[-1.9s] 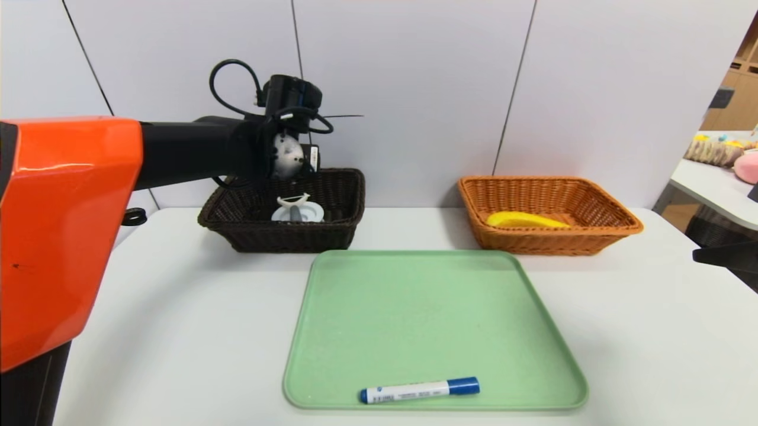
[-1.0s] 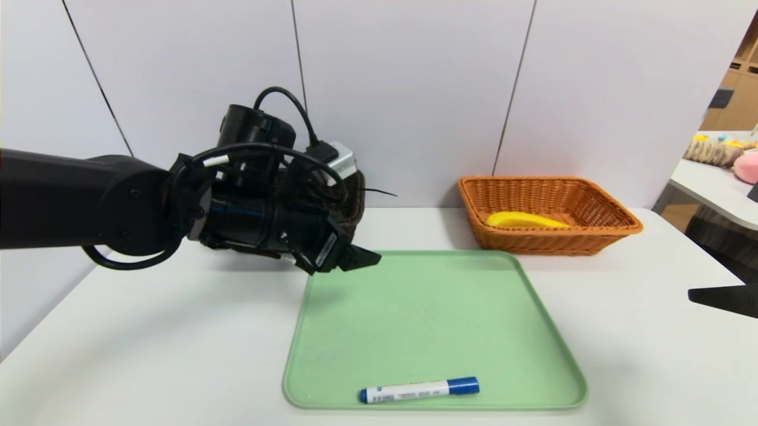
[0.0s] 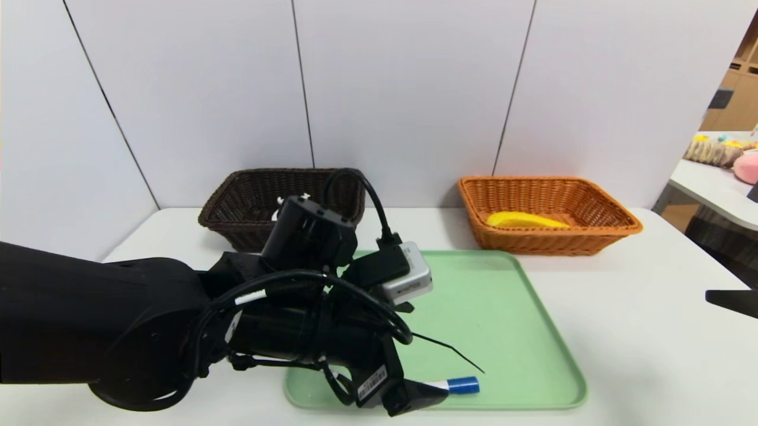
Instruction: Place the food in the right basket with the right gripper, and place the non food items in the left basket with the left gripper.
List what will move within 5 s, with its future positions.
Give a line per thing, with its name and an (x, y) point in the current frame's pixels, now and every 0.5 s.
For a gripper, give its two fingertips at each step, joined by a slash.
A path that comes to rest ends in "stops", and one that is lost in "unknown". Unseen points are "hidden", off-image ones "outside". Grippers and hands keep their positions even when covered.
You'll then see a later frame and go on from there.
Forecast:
white marker with blue cap: (419, 391) (419, 391) (419, 391) (418, 388) (417, 386) (417, 388) (417, 388) (416, 384) (414, 377) (412, 371) (412, 359)
robot's left gripper: (411, 313)/(444, 390) (421, 318)/(453, 387) (417, 323)/(448, 387) (415, 325)/(445, 389) (414, 330)/(443, 394) (403, 339)/(431, 407) (405, 339)/(433, 406) (408, 340)/(435, 407) (408, 344)/(434, 405) (415, 356)/(427, 384) (421, 363)/(424, 370)
robot's right gripper: (712, 300)/outside (728, 291)/outside (732, 290)/outside (734, 283)/outside (731, 282)/outside (727, 282)/outside (725, 283)/outside (722, 285)/outside stops

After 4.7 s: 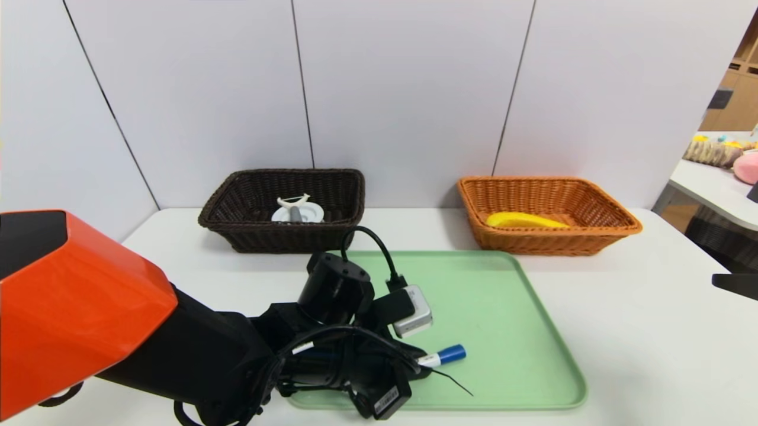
white marker with blue cap: (411, 368) (414, 352) (395, 299) (365, 226) (335, 154) (295, 163) (301, 178) (295, 182) (296, 188) (296, 195) (300, 199)
robot's left gripper: (420, 364)/(423, 371) (423, 357)/(426, 364) (427, 316)/(431, 322) (410, 236)/(416, 240) (338, 144)/(344, 144) (296, 152)/(301, 151) (298, 172)/(303, 171) (294, 176)/(299, 175) (294, 182)/(299, 180) (294, 191)/(298, 190) (294, 195)/(299, 194)
robot's right gripper: (718, 283)/outside (718, 283)/outside (719, 284)/outside (720, 283)/outside (720, 284)/outside (718, 288)/outside (714, 289)/outside (707, 289)/outside stops

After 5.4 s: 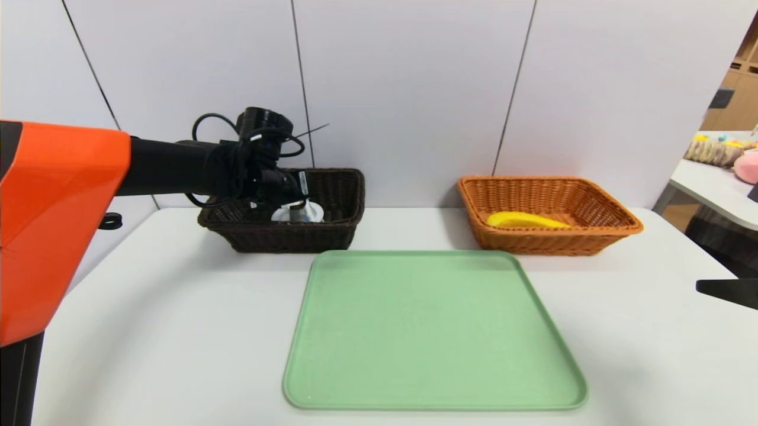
white marker with blue cap: (308, 205) (317, 209) (327, 212) stops
robot's left gripper: (286, 198)/(307, 193) (270, 178)/(308, 172) (225, 148)/(276, 163) (113, 191)/(189, 213) outside/(56, 247) outside outside outside outside outside outside
robot's right gripper: (702, 289)/outside (701, 288)/outside (696, 291)/outside (660, 309)/(719, 297) (696, 358)/(755, 336) outside outside outside outside outside outside

